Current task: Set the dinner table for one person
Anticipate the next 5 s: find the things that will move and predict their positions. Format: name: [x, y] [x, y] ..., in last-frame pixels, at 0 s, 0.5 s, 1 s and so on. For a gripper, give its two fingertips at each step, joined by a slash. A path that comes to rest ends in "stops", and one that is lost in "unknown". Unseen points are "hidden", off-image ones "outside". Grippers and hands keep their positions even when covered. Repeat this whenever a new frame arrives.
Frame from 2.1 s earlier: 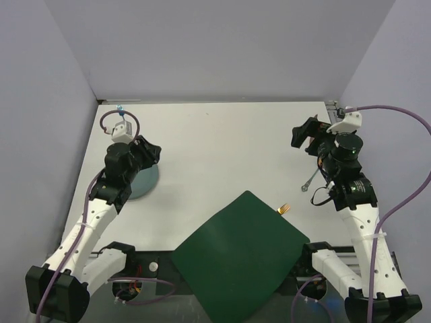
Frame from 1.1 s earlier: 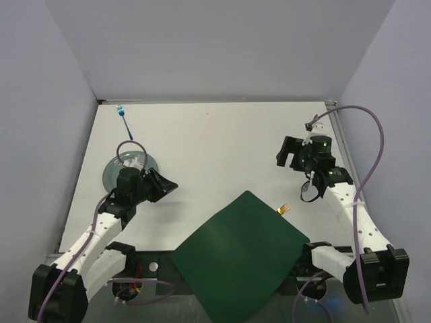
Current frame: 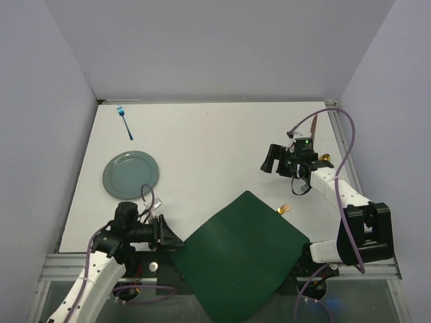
dark green placemat: [238, 256] [238, 256] [238, 256] [238, 256] [238, 256] [238, 256] [238, 256] [241, 257] [244, 256] [240, 231] [237, 210]
gold fork with green handle: [267, 220] [267, 220] [267, 220] [267, 220] [267, 220] [267, 220] [267, 220] [267, 220] [267, 219] [261, 207] [257, 198]
robot's left gripper: [181, 246]/[183, 243] [181, 243]/[184, 242] [180, 234]/[182, 233] [183, 237]/[185, 236] [182, 232]/[184, 231] [179, 213]/[181, 212] [187, 216]/[189, 215] [206, 237]/[208, 237] [213, 239]/[214, 239] [228, 192]/[228, 192] [230, 191]/[230, 191]

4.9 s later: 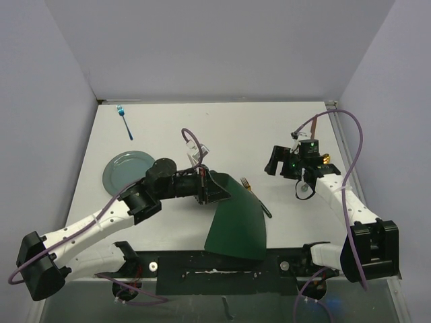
dark green placemat: [236, 213] [227, 192] [213, 166] [214, 162] [214, 158] [215, 154] [214, 154] [238, 163] [246, 165] stops
gold fork with green handle: [257, 198] [259, 196] [262, 195] [269, 206] [276, 216] [283, 227] [288, 234] stops
robot's left gripper: [231, 193]/[231, 194] [211, 167]/[212, 167] [200, 153]/[201, 153] [216, 175]/[217, 175] [206, 185]/[207, 185] [201, 169]/[202, 169] [183, 167]/[184, 167] [212, 183]/[215, 182] [209, 170]/[212, 170] [222, 149]/[223, 149] [218, 151]/[219, 151]
robot's right gripper: [266, 169]/[287, 173] [265, 172]/[286, 175] [265, 177]/[283, 180] [266, 179]/[284, 181] [265, 178]/[283, 181] [264, 177]/[282, 179] [263, 174]/[279, 176] [258, 173]/[277, 175] [259, 175]/[278, 177] [261, 186]/[263, 186] [262, 189]/[264, 189]

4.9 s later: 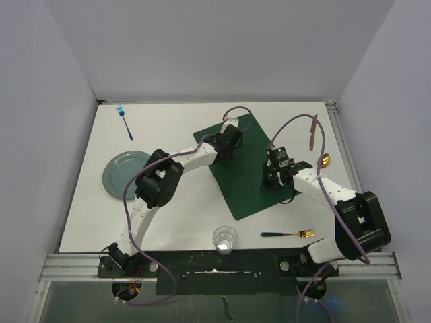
dark green placemat: [245, 165] [237, 163] [233, 163] [230, 163] [231, 165] [228, 171] [228, 173] [228, 173] [227, 171] [226, 169] [223, 170]
robot's left gripper: [223, 151]/[223, 151] [212, 151]/[213, 151] [208, 154]/[209, 154] [206, 167]/[207, 167] [212, 179]/[213, 179] [211, 183]/[211, 183] [190, 175]/[190, 174] [187, 189]/[188, 189] [186, 184]/[187, 184] [183, 180]/[184, 180] [173, 179]/[174, 179]
robot's right gripper: [261, 189]/[263, 189] [261, 189]/[263, 189] [262, 190]/[263, 190] [262, 175]/[263, 175] [274, 162]/[276, 162] [274, 162]/[276, 162] [272, 159]/[280, 160] [273, 176]/[274, 177] [270, 179]/[272, 179] [268, 179]/[270, 180] [267, 177]/[276, 179]

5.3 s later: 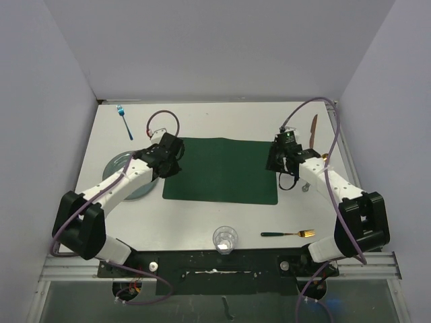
robot's left gripper: [172, 171]/[173, 171] [175, 192]/[176, 191] [178, 192]/[179, 192] [179, 192]/[180, 192] [178, 192]/[179, 192] [157, 163]/[159, 162] [105, 155]/[108, 152] [102, 175]/[104, 172] [97, 172]/[99, 167] [106, 187]/[108, 181] [96, 198]/[99, 191]
robot's right gripper: [269, 167]/[278, 168] [269, 181]/[270, 181] [267, 182]/[268, 182] [266, 177]/[267, 177] [269, 178]/[273, 179] [262, 157]/[276, 159] [236, 159]/[244, 164] [213, 149]/[221, 150] [216, 146]/[225, 145] stops

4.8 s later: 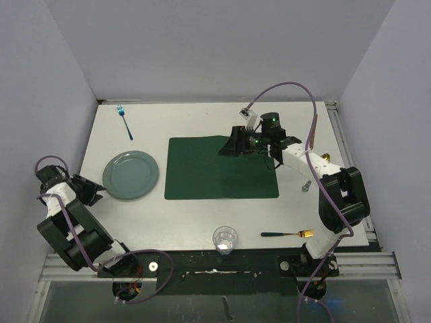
grey-green plate: [131, 175] [131, 175] [133, 173] [134, 170] [136, 160] [145, 150] [152, 147] [153, 151] [153, 154] stops
robot's left gripper: [101, 195]/[104, 189] [101, 200]/[104, 194] [117, 192]/[120, 186] [117, 191]/[119, 186] [121, 180]/[123, 175] [129, 171]/[130, 167] [136, 166]/[137, 163] [136, 166]/[138, 163] [125, 177]/[138, 163] [122, 175]/[134, 161] [126, 162]/[136, 149]
robot's right gripper: [219, 153]/[228, 151] [216, 150]/[224, 149] [218, 149]/[226, 149] [218, 144]/[226, 144] [205, 151]/[212, 153] [175, 150]/[181, 151] [177, 146]/[185, 146] [177, 144]/[185, 145] stops

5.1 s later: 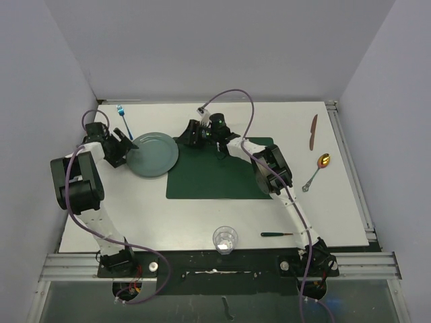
dark green placemat: [222, 168] [224, 168] [226, 168] [227, 168] [227, 168] [229, 169] [232, 169] [234, 170] [236, 169] stops
grey-green plate: [153, 155] [156, 152] [159, 150] [162, 148] [166, 148] [168, 149] [171, 149] [174, 149] [177, 149] [181, 146] [182, 145]
robot's left gripper: [127, 161]/[137, 149] [133, 155]/[141, 146] [136, 152]/[140, 147] [141, 147]/[144, 144] [146, 148]/[147, 148] [146, 149]/[147, 149] [150, 148]/[151, 148] [151, 148]/[152, 147] [156, 148]/[157, 147] [167, 146]/[167, 139] [167, 144]/[166, 143]
robot's right gripper: [176, 141]/[183, 142] [172, 145]/[179, 146] [174, 146]/[180, 146] [174, 146]/[179, 146] [179, 146]/[181, 146] [180, 146]/[182, 147] [184, 147]/[186, 147] [185, 146]/[187, 147] [189, 146]/[190, 147] [192, 144]/[194, 144] [193, 142]/[195, 143]

